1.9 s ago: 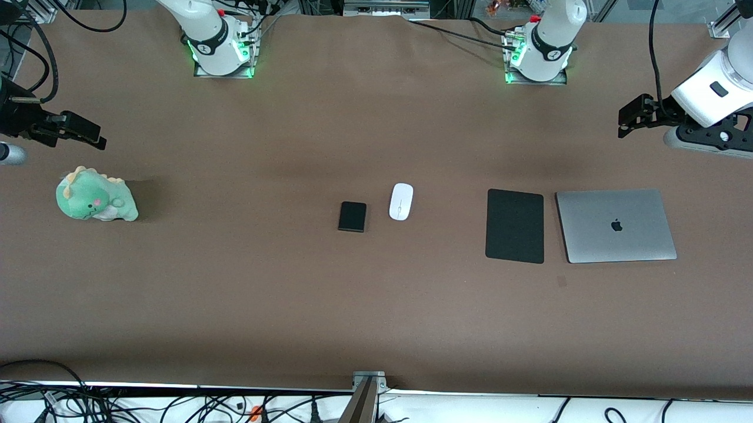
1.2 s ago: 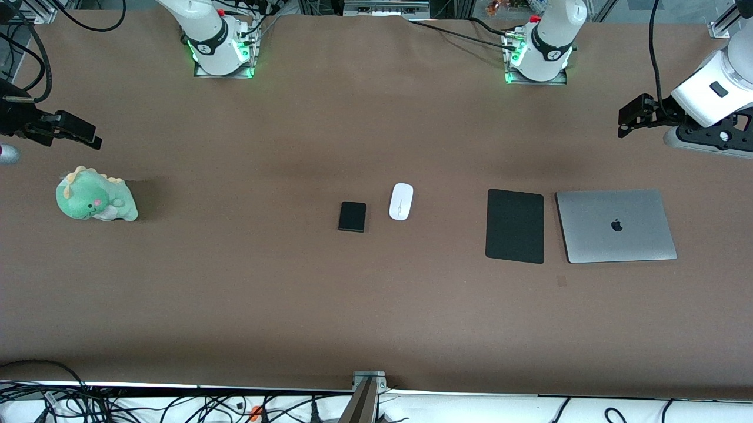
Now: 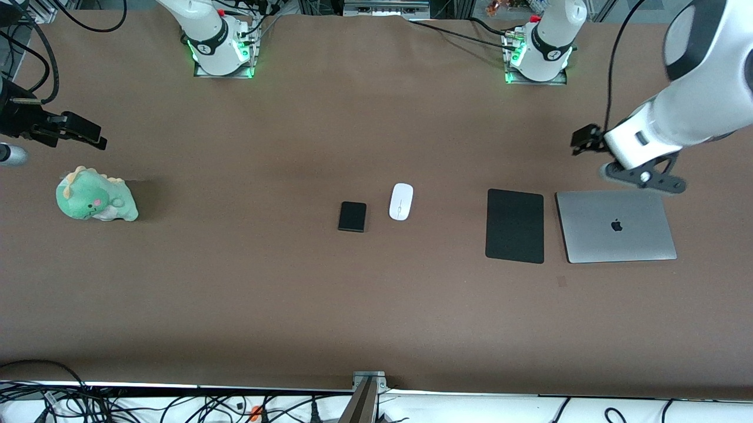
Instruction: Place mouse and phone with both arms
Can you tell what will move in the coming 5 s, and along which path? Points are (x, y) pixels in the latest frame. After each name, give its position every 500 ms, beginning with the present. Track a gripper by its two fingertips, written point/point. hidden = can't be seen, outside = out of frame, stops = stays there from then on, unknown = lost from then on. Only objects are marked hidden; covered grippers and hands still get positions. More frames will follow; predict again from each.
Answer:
white computer mouse: (401, 201) (401, 201) hidden hidden hidden hidden hidden hidden hidden (514, 224) (512, 225)
robot's left gripper: (579, 149)/(622, 160) (500, 193)/(538, 200) (419, 200)/(453, 207) (395, 206)/(427, 211) (386, 201)/(416, 207) (385, 199)/(413, 205) (394, 204)/(413, 208) (448, 217)/(470, 217) (517, 230)/(539, 231) (504, 227)/(524, 228) (500, 226)/(528, 228)
robot's right gripper: (58, 143)/(103, 146) (86, 148)/(131, 148) (131, 153)/(173, 154) (166, 163)/(207, 166) (177, 168)/(217, 171) (189, 173)/(229, 177) (206, 179)/(244, 183) (233, 188)/(270, 190) (286, 198)/(319, 206) (319, 210)/(349, 217) (335, 213)/(365, 217)

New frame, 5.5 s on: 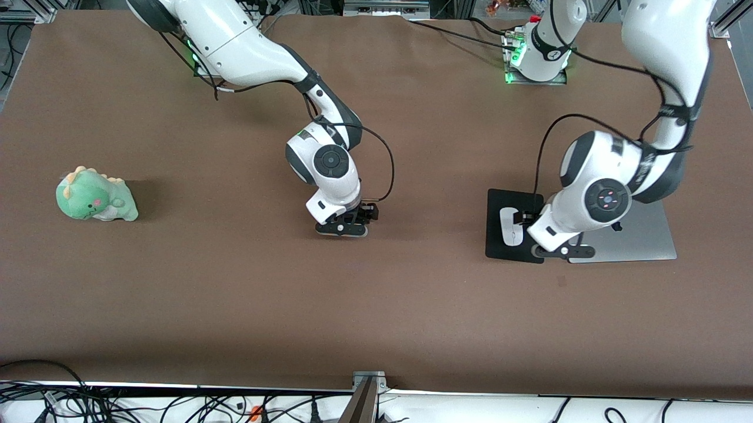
small black phone: (352, 216) (352, 216) (350, 219) (306, 231) (254, 239) (206, 228) (177, 222) (164, 216) (165, 212) (166, 214) (171, 215)
robot's left gripper: (522, 221)/(557, 221) (566, 202)/(609, 201) (623, 166)/(671, 167) (634, 162)/(683, 163) (632, 153)/(679, 155) (630, 151)/(677, 148) (635, 151)/(681, 148) (633, 149)/(680, 147) stops
robot's right gripper: (336, 219)/(366, 221) (336, 221)/(366, 222) (337, 223)/(362, 224) (307, 234)/(334, 232) (238, 249)/(266, 244) (190, 233)/(218, 230) (161, 228)/(188, 228) (151, 218)/(177, 219) (152, 215)/(178, 216) (154, 218)/(179, 219) (150, 222)/(181, 224)

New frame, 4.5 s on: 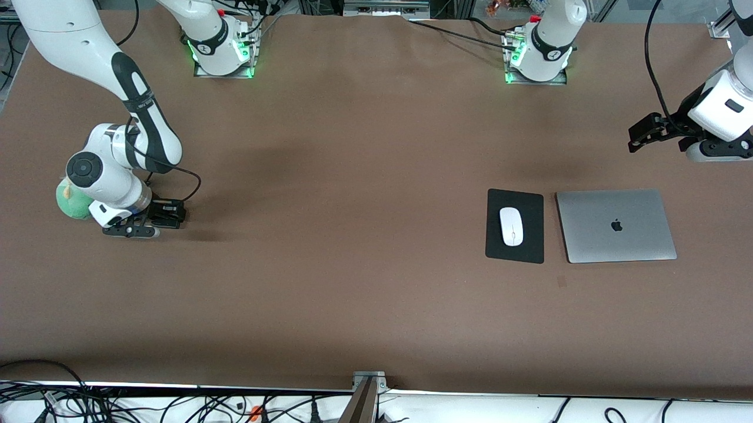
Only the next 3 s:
robot's right gripper: (154, 218)/(179, 219) (150, 222)/(181, 224) (122, 212)/(157, 214) (76, 168)/(116, 169) (31, 139)/(76, 141) (26, 130)/(72, 132) (22, 126)/(68, 129)

